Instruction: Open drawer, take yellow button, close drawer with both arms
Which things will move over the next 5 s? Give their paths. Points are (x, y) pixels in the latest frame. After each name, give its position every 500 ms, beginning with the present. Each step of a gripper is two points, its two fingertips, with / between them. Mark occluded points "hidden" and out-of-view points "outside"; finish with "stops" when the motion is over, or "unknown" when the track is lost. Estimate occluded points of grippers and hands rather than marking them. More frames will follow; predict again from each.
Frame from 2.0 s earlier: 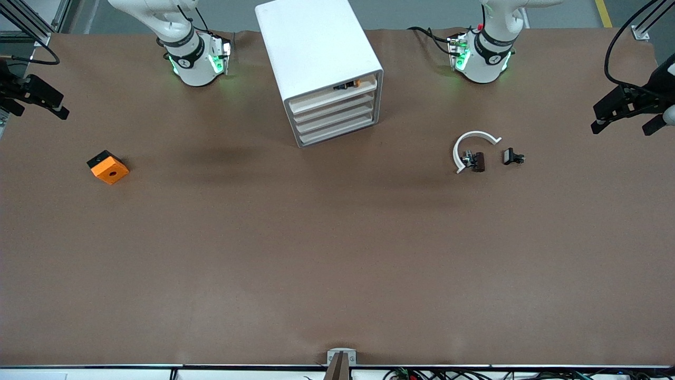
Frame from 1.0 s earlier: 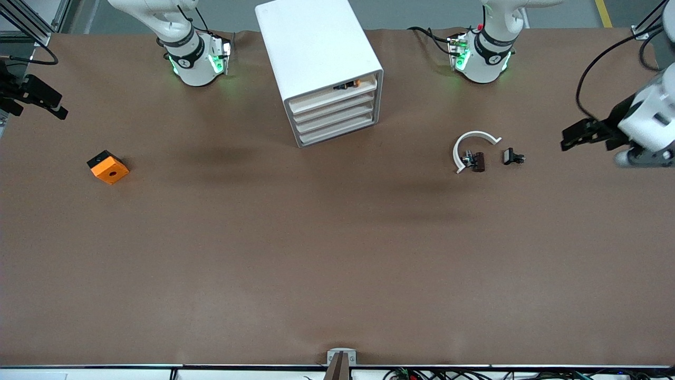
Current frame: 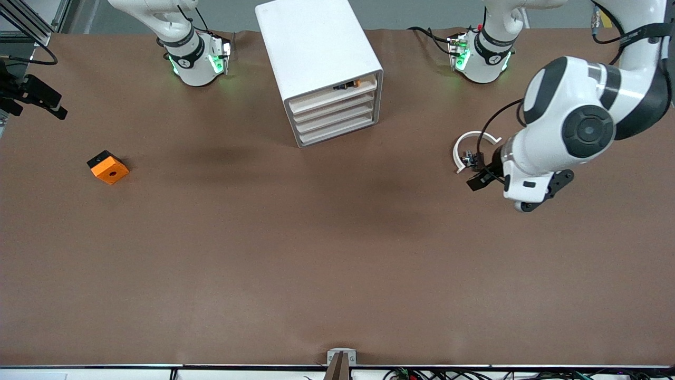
robot's left gripper: (473, 181)/(500, 160) (433, 181)/(452, 153) (395, 163)/(410, 133) (374, 137)/(388, 108) (374, 110)/(387, 82) (372, 112)/(382, 84) (383, 127)/(391, 101) (368, 119)/(375, 94) (363, 111)/(367, 94) (363, 104)/(365, 89) (367, 96)/(369, 81)

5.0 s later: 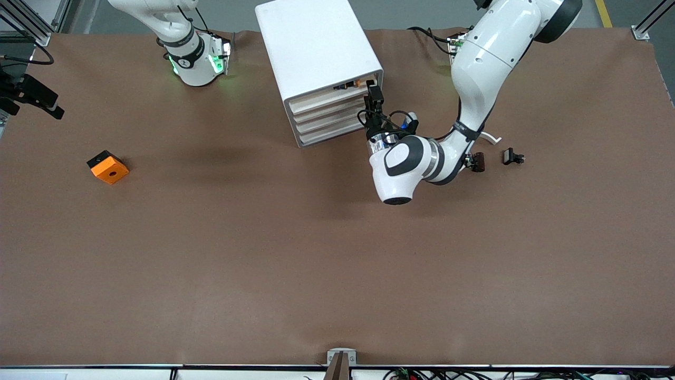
white drawer: (327, 70) (327, 70) (327, 70) (329, 74) (333, 85) (337, 95) (342, 104) (344, 107) stops
yellow button with black body: (346, 84) (346, 84) (346, 84) (349, 88) (355, 95) (361, 103) (367, 110) (369, 113) (363, 119) stops
robot's left gripper: (367, 95)/(369, 81) (366, 90)/(368, 79) (363, 82)/(364, 79) (364, 83)/(364, 81) (373, 96)/(373, 94) (378, 104)/(378, 102) (385, 113)/(385, 111) (386, 115)/(386, 113) (392, 132)/(393, 114) (396, 133)/(401, 109) (406, 135)/(419, 107)
robot's right gripper: (22, 113)/(63, 117) (25, 116)/(66, 119) (28, 122)/(68, 125) (33, 134)/(72, 138) (37, 153)/(76, 158) (38, 152)/(76, 160) (101, 145)/(127, 167) (187, 116)/(207, 145) (245, 85)/(259, 118) (312, 89)/(322, 122) (335, 89)/(344, 121)

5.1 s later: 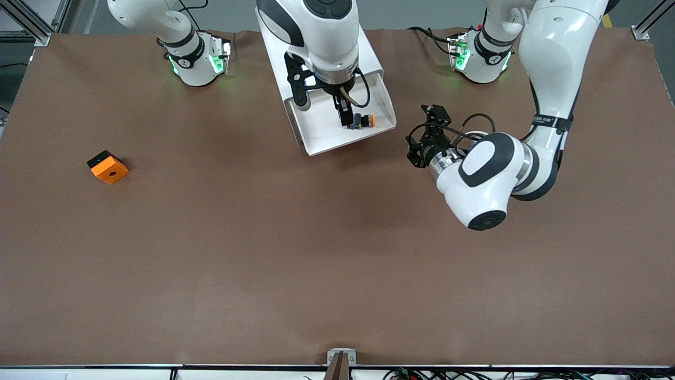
yellow button with black body: (360, 121) (360, 121) (360, 121) (360, 121) (360, 121) (361, 121) (360, 122) (342, 130) (304, 141) (234, 155) (177, 178)
robot's left gripper: (409, 136)/(424, 107) (429, 145)/(452, 119) (440, 161)/(467, 140) (451, 175)/(480, 157) (457, 190)/(488, 175) (464, 202)/(496, 189) (482, 213)/(516, 202) (493, 217)/(528, 207) (503, 217)/(539, 209) stops
robot's right gripper: (336, 88)/(345, 120) (346, 97)/(353, 128) (350, 105)/(356, 135) (351, 106)/(357, 136) (351, 108)/(356, 135) (353, 115)/(356, 129) (353, 116)/(356, 130) (341, 123)/(345, 136) (297, 140)/(306, 152) (220, 158)/(234, 167) (161, 187)/(176, 192)

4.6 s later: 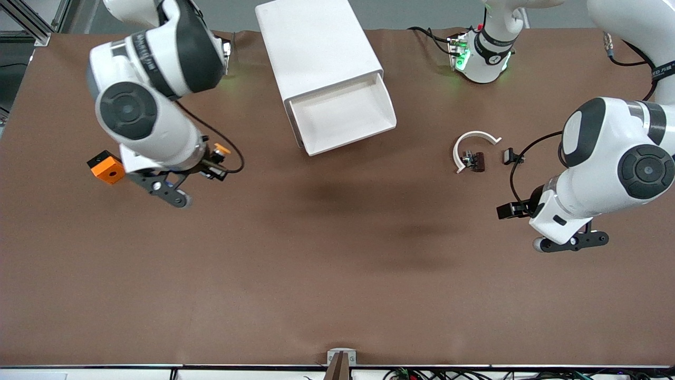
yellow button with black body: (215, 159) (162, 185) (137, 196) (114, 206) (115, 212) (121, 217) (126, 220) (129, 222) stops
robot's left gripper: (503, 215)/(540, 210) (502, 215)/(538, 210) (493, 213)/(530, 209) (487, 213)/(523, 209) (475, 215)/(510, 210) (451, 216)/(484, 209) (430, 214)/(462, 206) (421, 212)/(453, 203) (420, 211)/(452, 203) (408, 207)/(440, 197) (395, 200)/(426, 190)
robot's right gripper: (201, 165)/(216, 174) (150, 192)/(165, 196) (119, 212)/(134, 214) (105, 213)/(120, 215) (103, 219)/(117, 221) (114, 223)/(127, 224) (116, 226)/(129, 228) (122, 229)/(134, 230) (117, 229)/(134, 231) (97, 229)/(127, 232) (83, 220)/(113, 225)

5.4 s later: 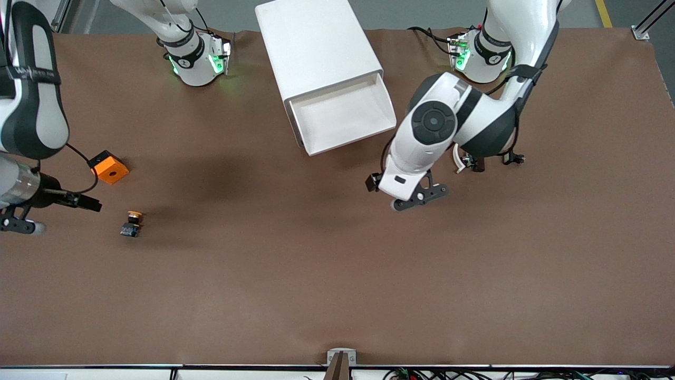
white drawer: (342, 111) (342, 111) (342, 111) (340, 108) (336, 99) (332, 87) (329, 76) (327, 70) stops
robot's left gripper: (376, 188)/(407, 178) (351, 174)/(381, 165) (337, 163)/(366, 155) (327, 154)/(356, 146) (321, 147)/(348, 135) (314, 138)/(340, 124) (310, 127)/(334, 111) (308, 119)/(333, 104) (315, 137)/(340, 121) (360, 179)/(387, 163) (452, 197)/(483, 186)
robot's right gripper: (67, 200)/(98, 207) (47, 175)/(83, 181) (30, 164)/(68, 171) (14, 164)/(55, 170) (21, 155)/(62, 160) (17, 137)/(57, 146) (21, 128)/(60, 137) (18, 126)/(58, 133) (20, 122)/(60, 129) stops

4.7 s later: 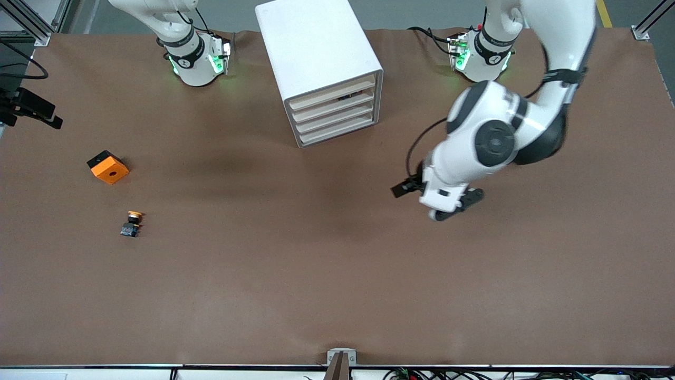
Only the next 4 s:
robot's left gripper: (395, 190)/(423, 175) (493, 198)/(526, 191) (593, 177)/(633, 175) (612, 145)/(657, 142) (602, 145)/(648, 144) (592, 145)/(638, 145) (589, 140)/(635, 140) (574, 136)/(620, 138) (578, 136)/(624, 138)

